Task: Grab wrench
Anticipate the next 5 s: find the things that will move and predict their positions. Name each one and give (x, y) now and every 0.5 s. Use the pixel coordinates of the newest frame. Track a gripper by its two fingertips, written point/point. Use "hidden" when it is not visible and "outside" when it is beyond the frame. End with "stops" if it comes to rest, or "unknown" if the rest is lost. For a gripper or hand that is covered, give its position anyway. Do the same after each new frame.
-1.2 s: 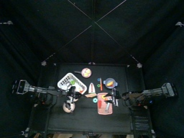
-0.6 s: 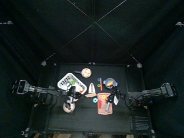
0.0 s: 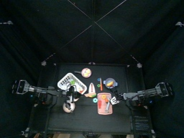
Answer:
red toy block: (100, 104) (100, 104) (100, 104) (100, 104) (100, 104) (100, 105) (101, 106) (103, 107) (103, 109) (104, 112) (105, 114)
yellow gear: (104, 97) (104, 97) (104, 97) (104, 97) (104, 97) (104, 97) (103, 97) (103, 97) (101, 99) stops
teal gear: (95, 100) (95, 100) (95, 100) (95, 100) (95, 100) (95, 100) (94, 100) (93, 101) stops
orange toy piece: (106, 100) (106, 100) (106, 100) (106, 100) (106, 100) (106, 100) (107, 100) (107, 100) (104, 102) stops
robot's right gripper: (109, 103)/(112, 100) (107, 106)/(111, 103) (105, 106)/(109, 103) (106, 105)/(110, 103) (106, 106)/(111, 104) (106, 106)/(111, 104) (104, 107)/(110, 104) (105, 107)/(110, 104) (106, 106)/(109, 104) (107, 104)/(110, 103) (106, 103)/(109, 101)

